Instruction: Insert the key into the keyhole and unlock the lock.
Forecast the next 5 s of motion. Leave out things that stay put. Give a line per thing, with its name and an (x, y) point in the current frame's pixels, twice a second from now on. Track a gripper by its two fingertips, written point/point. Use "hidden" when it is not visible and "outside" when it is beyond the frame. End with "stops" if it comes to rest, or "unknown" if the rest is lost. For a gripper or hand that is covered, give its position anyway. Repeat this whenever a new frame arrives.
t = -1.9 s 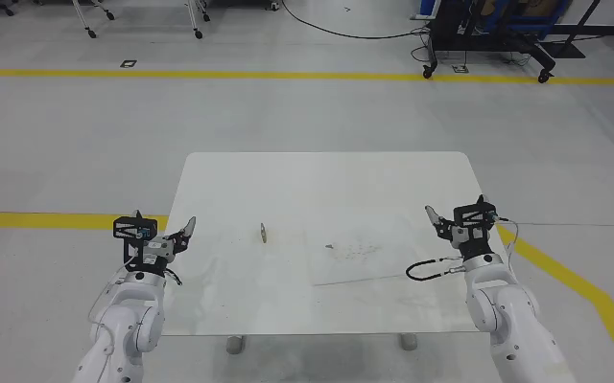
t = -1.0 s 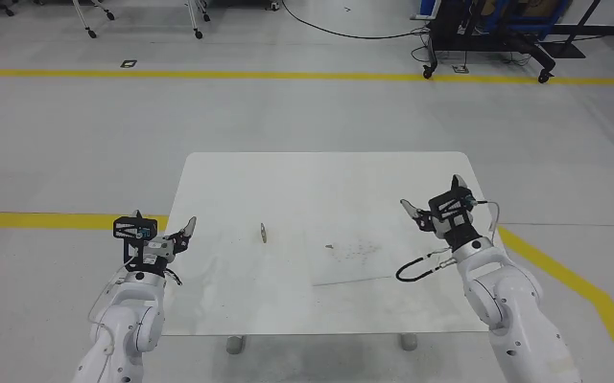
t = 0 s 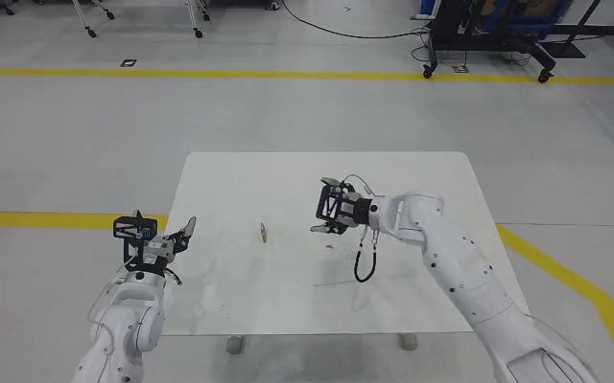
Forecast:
small metal key: (329, 246) (329, 246) (329, 246) (329, 246) hidden hidden hidden (332, 237) (334, 235) (335, 233) (337, 230)
robot's left gripper: (138, 213)/(200, 220) (138, 213)/(200, 220) (138, 213)/(200, 220) (138, 213)/(200, 220) (138, 213)/(200, 220) (138, 213)/(200, 220) (138, 213)/(200, 220) (138, 213)/(200, 220) (190, 201)/(246, 225) (274, 205)/(308, 248) (280, 199)/(313, 239)
robot's right gripper: (312, 234)/(326, 180) (328, 257)/(331, 211) (329, 262)/(330, 222) (328, 255)/(328, 232) (327, 245)/(327, 244) (327, 242)/(327, 242) (325, 241)/(325, 240) (329, 238)/(329, 238) (330, 238)/(330, 238) (332, 233)/(332, 232) (334, 231)/(334, 230)

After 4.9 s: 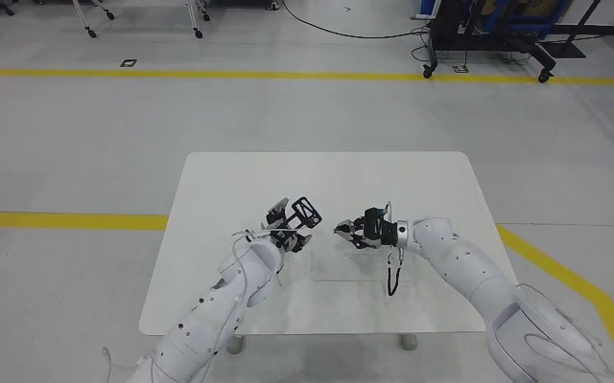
small metal key: (337, 232) (337, 225) (338, 219) (339, 215) (341, 211) (345, 203) (351, 197) (347, 195) stops
robot's left gripper: (280, 201)/(312, 241) (265, 182)/(307, 216) (261, 183)/(305, 216) (268, 191)/(302, 226) (317, 188)/(325, 223) (325, 180)/(327, 205) (320, 178)/(326, 203) (328, 192)/(331, 218) (334, 195)/(337, 209) (337, 199)/(339, 209) (339, 202)/(339, 202)
robot's right gripper: (334, 232)/(334, 231) (339, 220)/(339, 220) (338, 220)/(338, 220) (337, 215)/(337, 215) (342, 208)/(342, 208) (346, 201)/(346, 201) (349, 198)/(349, 198) (348, 193)/(348, 193) (345, 194)/(345, 194) stops

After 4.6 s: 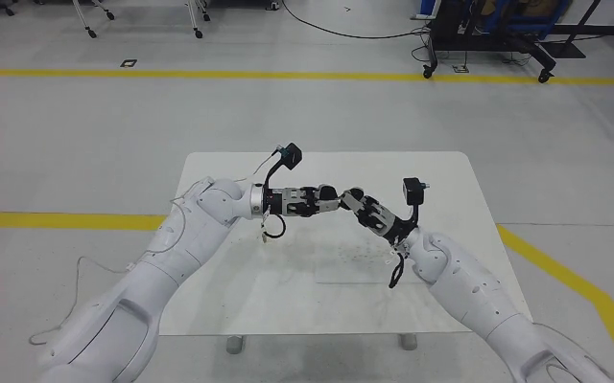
small metal key: (342, 195) (342, 194) (341, 193) (339, 191) (334, 188) (329, 185) (333, 191) (334, 193) (326, 218) (336, 227) (338, 230)
robot's left gripper: (337, 199)/(339, 208) (339, 202)/(339, 202) (337, 197)/(338, 197) (337, 197)/(338, 197) (337, 197)/(338, 197) (325, 190)/(325, 191) (328, 196)/(328, 197) (329, 198)/(329, 198) (321, 222)/(321, 222) (331, 230)/(331, 230) (333, 230)/(333, 231)
robot's right gripper: (342, 194)/(342, 194) (343, 194)/(343, 194) (346, 213)/(348, 187) (347, 215)/(350, 187) (347, 215)/(350, 187) (347, 215)/(350, 187) (346, 228)/(355, 200) (348, 230)/(357, 202) (351, 234)/(366, 205) (338, 236)/(345, 218) (338, 232)/(338, 231)

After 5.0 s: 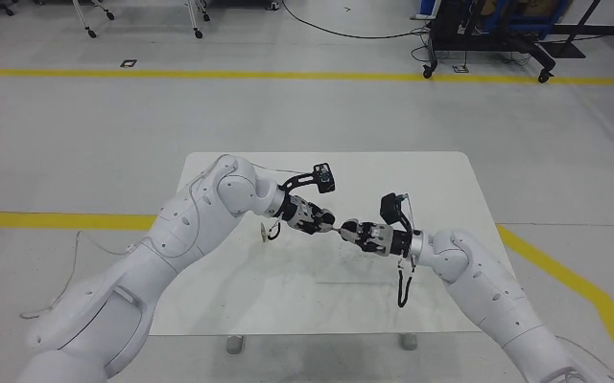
small metal key: (338, 230) (347, 228) (357, 225) (366, 223) (366, 223) (366, 223) (366, 223) (366, 223) (366, 223) (366, 223) (367, 217)
brass padlock: (264, 233) hidden hidden hidden hidden hidden hidden hidden hidden hidden (302, 219)
robot's left gripper: (333, 230)/(333, 231) (324, 205)/(330, 224) (258, 177)/(291, 214) (246, 211)/(287, 237) (255, 222)/(281, 233) (265, 230)/(266, 231) (267, 232)/(268, 232) (270, 236)/(272, 237) (266, 235)/(272, 239) (263, 236)/(264, 236) (301, 211)/(301, 212)
robot's right gripper: (338, 232)/(338, 231) (344, 234)/(344, 233) (369, 226)/(369, 226) stops

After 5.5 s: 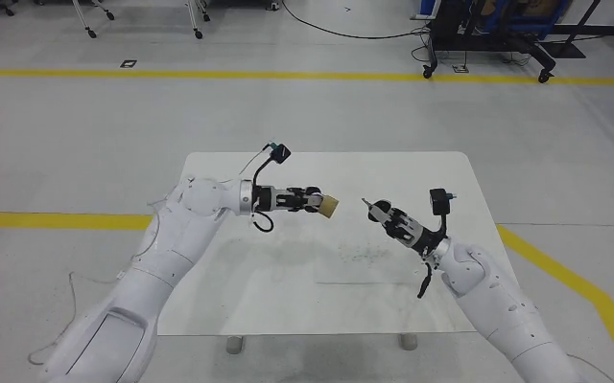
small metal key: (367, 203) (364, 185) (347, 192) (353, 194) (347, 224) (348, 209) (349, 205) (344, 219) (342, 221) (341, 220) (342, 228)
brass padlock: (326, 205) (337, 205) (337, 207) (334, 206) (334, 194) (334, 195) (335, 196) (330, 197) (329, 201) (330, 205) (328, 212)
robot's left gripper: (324, 201)/(324, 201) (338, 200)/(338, 200) (338, 204)/(339, 204) (334, 200)/(334, 200) (333, 189)/(334, 189) (333, 190)/(333, 190) (334, 192)/(334, 192) (328, 190)/(328, 190) (329, 200)/(329, 200) (329, 202)/(329, 202) (328, 207)/(328, 207)
robot's right gripper: (369, 207)/(370, 207) (368, 187)/(368, 187) (349, 194)/(349, 193) (357, 198)/(357, 198) (350, 228)/(350, 228) (351, 213)/(351, 213) (351, 210)/(351, 210) (344, 226)/(344, 226) (345, 222)/(345, 222) (343, 221)/(343, 221) (343, 232)/(343, 232)

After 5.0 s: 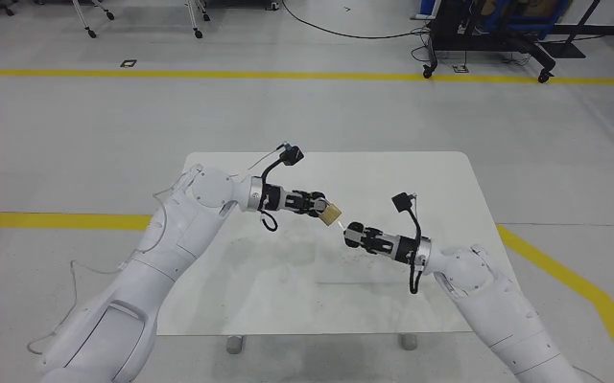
small metal key: (342, 228) (367, 196) (338, 204) (335, 209) (332, 214) (330, 218) (329, 213) (326, 208) (324, 202) (326, 198) (327, 196)
brass padlock: (328, 212) (329, 219) (328, 217) (326, 211) (324, 204) (322, 199) (320, 195) (320, 191) (319, 186) stops
robot's left gripper: (328, 207)/(328, 207) (329, 214)/(330, 214) (332, 211)/(332, 211) (328, 201)/(328, 201) (328, 194)/(328, 194) (327, 191)/(327, 191) (326, 186)/(326, 186) (323, 174)/(323, 174) stops
robot's right gripper: (343, 232)/(343, 232) (367, 202)/(367, 202) (338, 210)/(338, 210) (332, 228)/(332, 228) (327, 226)/(327, 226) (331, 223)/(331, 223) (329, 219)/(329, 219) (326, 211)/(325, 211) (325, 208)/(325, 208) (324, 204)/(324, 204) (325, 194)/(325, 194)

